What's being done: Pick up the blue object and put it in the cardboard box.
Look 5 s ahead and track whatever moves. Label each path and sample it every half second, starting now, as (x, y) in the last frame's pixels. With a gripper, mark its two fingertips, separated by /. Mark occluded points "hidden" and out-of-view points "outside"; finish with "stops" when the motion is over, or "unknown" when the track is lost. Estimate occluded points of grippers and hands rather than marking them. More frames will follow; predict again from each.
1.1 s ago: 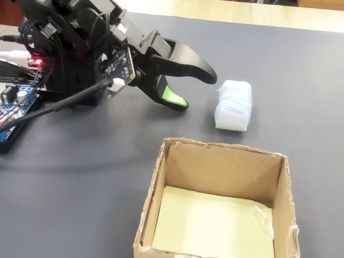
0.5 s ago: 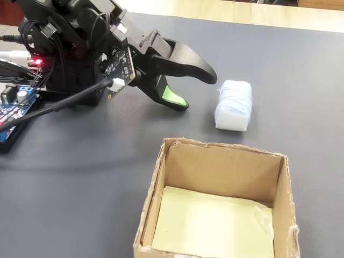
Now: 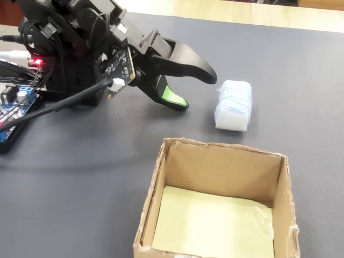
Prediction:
light blue yarn-wrapped foam block: (234, 105) (234, 105) (234, 105) (234, 105) (234, 105) (234, 105) (234, 105) (232, 106) (239, 99) (264, 83) (274, 81)
black robot gripper: (186, 107)/(214, 81) (186, 107)/(214, 81) (186, 107)/(214, 81) (187, 106)/(215, 82) (189, 104)/(215, 86) (194, 85)/(229, 71) (204, 94)/(244, 86) (211, 104)/(253, 102) (222, 107)/(262, 102) (250, 97)/(286, 79) (264, 100)/(296, 75)

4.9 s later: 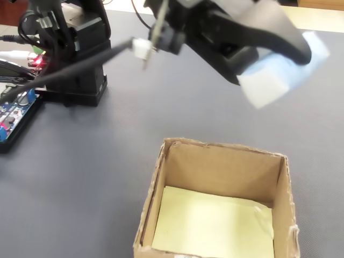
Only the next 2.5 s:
light blue yarn-wrapped foam block: (283, 69) (238, 127) (177, 220) (179, 216) (181, 212) (182, 208)
black robot gripper: (271, 89)/(306, 61) (236, 144)/(255, 130) (233, 150)/(257, 129) (216, 135)/(242, 112) (200, 119)/(228, 94) (187, 106)/(216, 80)

